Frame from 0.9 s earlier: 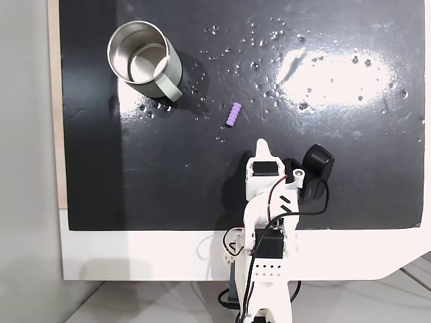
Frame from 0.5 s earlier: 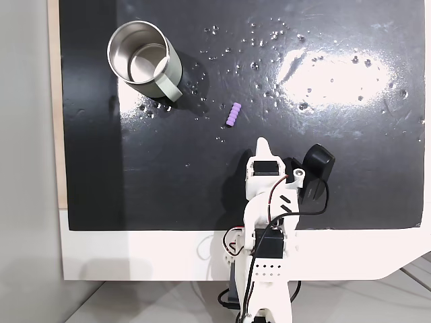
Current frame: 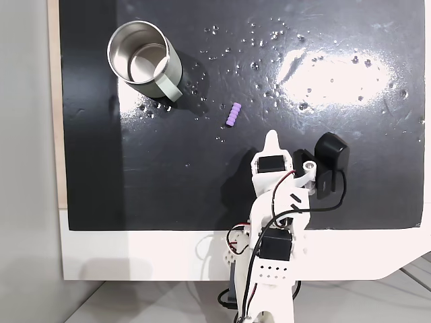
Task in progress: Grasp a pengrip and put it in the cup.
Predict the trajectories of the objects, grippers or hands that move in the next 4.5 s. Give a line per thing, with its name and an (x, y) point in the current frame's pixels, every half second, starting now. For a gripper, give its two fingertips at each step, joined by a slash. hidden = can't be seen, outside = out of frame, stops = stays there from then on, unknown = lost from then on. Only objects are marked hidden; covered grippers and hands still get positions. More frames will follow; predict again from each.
purple pen grip: (234, 114) (234, 114) hidden hidden hidden hidden hidden hidden (139, 41) hidden
gripper: (277, 138)/(277, 138) (265, 110)/(261, 104) (256, 113)/(246, 102) (242, 126)/(230, 116) (238, 120)/(236, 119) (238, 116)/(237, 115) (201, 91)/(201, 91) (158, 68)/(157, 67) (122, 52)/(122, 52) (132, 49)/(118, 29)

